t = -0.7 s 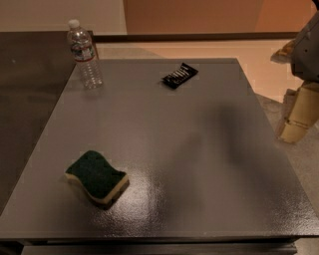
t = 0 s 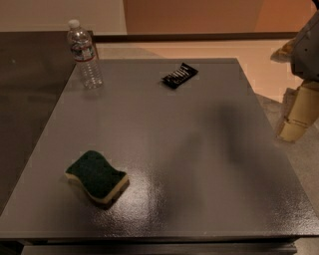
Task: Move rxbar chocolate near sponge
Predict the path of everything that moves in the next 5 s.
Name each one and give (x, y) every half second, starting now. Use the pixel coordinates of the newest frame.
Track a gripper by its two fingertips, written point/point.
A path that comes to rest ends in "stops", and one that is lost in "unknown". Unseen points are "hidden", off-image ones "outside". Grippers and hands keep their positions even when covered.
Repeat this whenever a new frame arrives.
robot gripper: (283, 138)/(273, 58) (252, 122)/(249, 52) (220, 106)/(225, 47) (197, 94)/(207, 46) (190, 92)/(199, 54) (183, 90)/(191, 62) (179, 89)/(187, 65) (177, 90)/(185, 67) (175, 90)/(182, 68) (175, 86)/(179, 71) (175, 83)/(178, 74)

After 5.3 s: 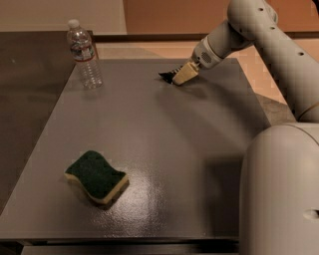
black rxbar chocolate bar: (177, 74) (170, 81) (172, 88) (175, 96) (174, 100) (163, 112) (151, 125) (145, 136) (140, 146) (137, 150) (135, 151)
robot gripper: (176, 82)/(177, 76) (178, 78)/(177, 73) (182, 77)/(179, 73) (184, 84)/(181, 80) (183, 89)/(180, 84) (174, 105)/(171, 100) (163, 123)/(160, 117) (158, 133)/(154, 127) (155, 140)/(151, 134) (152, 142)/(149, 136) (154, 148)/(148, 131)

